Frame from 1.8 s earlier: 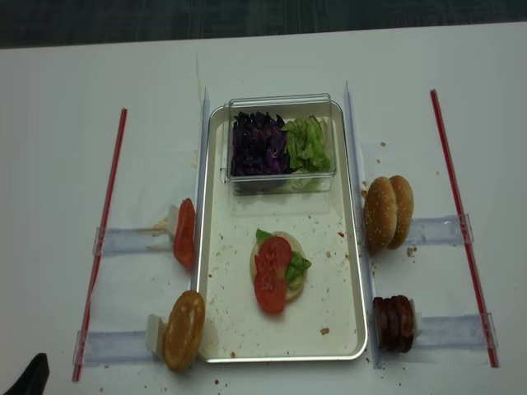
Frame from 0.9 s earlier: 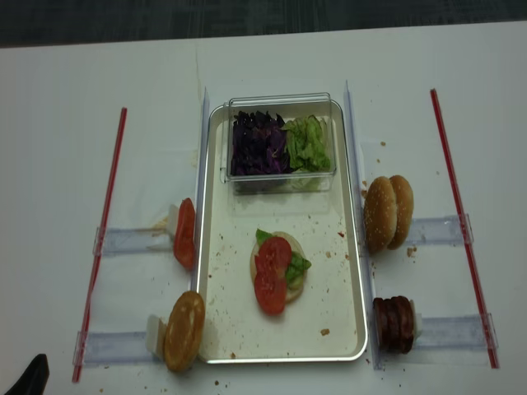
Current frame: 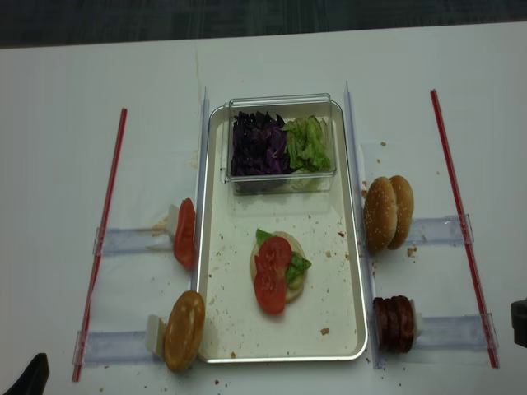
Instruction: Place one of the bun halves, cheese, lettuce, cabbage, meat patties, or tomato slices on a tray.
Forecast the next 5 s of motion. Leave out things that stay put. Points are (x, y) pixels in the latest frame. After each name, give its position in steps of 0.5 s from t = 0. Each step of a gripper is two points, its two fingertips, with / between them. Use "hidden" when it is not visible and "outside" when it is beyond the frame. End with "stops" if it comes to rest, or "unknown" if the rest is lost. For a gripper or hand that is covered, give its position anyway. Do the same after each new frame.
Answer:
robot's right gripper: outside outside outside outside (513, 314)/outside (481, 314)/outside (430, 319)/(475, 309) (363, 318)/(407, 305) (356, 318)/(400, 307) (352, 320)/(393, 311) (356, 328)/(394, 320)

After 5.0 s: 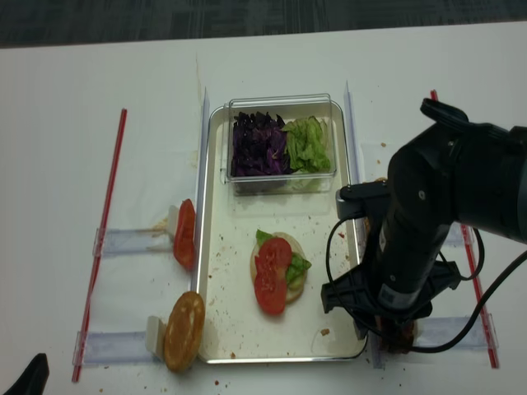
round dark red meat slice: (391, 324) (391, 324) (391, 324) (391, 324) (391, 324) (391, 324) (391, 323) (391, 321) (390, 318) (384, 306) (380, 295)
robot's right gripper: (356, 328)/(394, 320) (355, 323)/(392, 315) (355, 323)/(392, 315) (364, 322)/(392, 315) (376, 320)/(390, 315) (379, 318)/(391, 315) (379, 317)/(390, 314) (382, 317)/(394, 313) (379, 316)/(391, 313) (371, 300)/(383, 297) (371, 296)/(383, 292)

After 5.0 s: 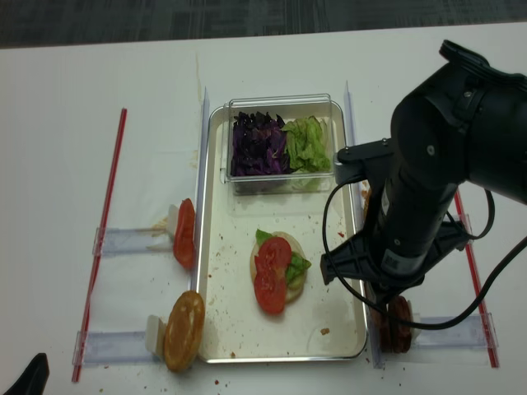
round dark red meat slice: (380, 295) (356, 284) (330, 268) (310, 244) (297, 231) (283, 236) (271, 242) (271, 247) (271, 252) (274, 257) (277, 262)
robot's right gripper: (371, 296)/(383, 292) (357, 281)/(368, 276) (315, 264)/(326, 260) (289, 247)/(299, 243) (271, 226)/(279, 226) (265, 235)/(271, 235) (252, 239)/(258, 241) (250, 243)/(256, 246) (254, 247)/(260, 251) (260, 250)/(266, 253) (263, 256)/(270, 260)

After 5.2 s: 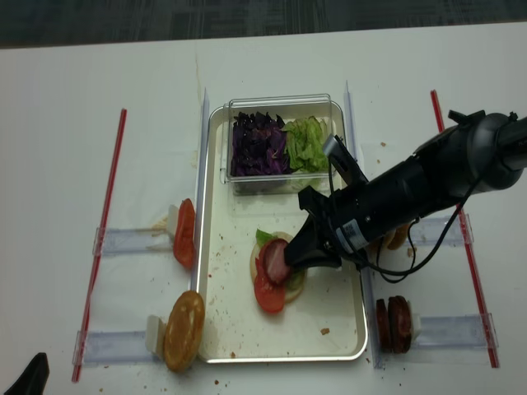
robot's right gripper: (264, 257)/(270, 261) (264, 257)/(270, 261) (257, 253)/(277, 264) (253, 248)/(279, 263) (254, 242)/(280, 257) (259, 228)/(288, 236) (275, 205)/(312, 207) (313, 163)/(355, 153) (369, 126)/(412, 103) (384, 121)/(430, 99) (458, 99)/(510, 87)

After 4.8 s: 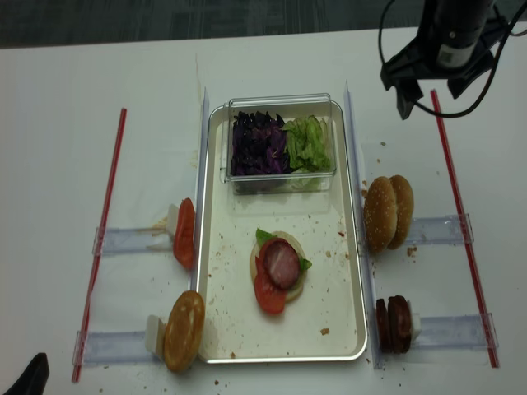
robot's right gripper: (418, 109)/(467, 92) (492, 94)/outside (492, 93)/outside (514, 106)/outside outside outside outside outside outside stops

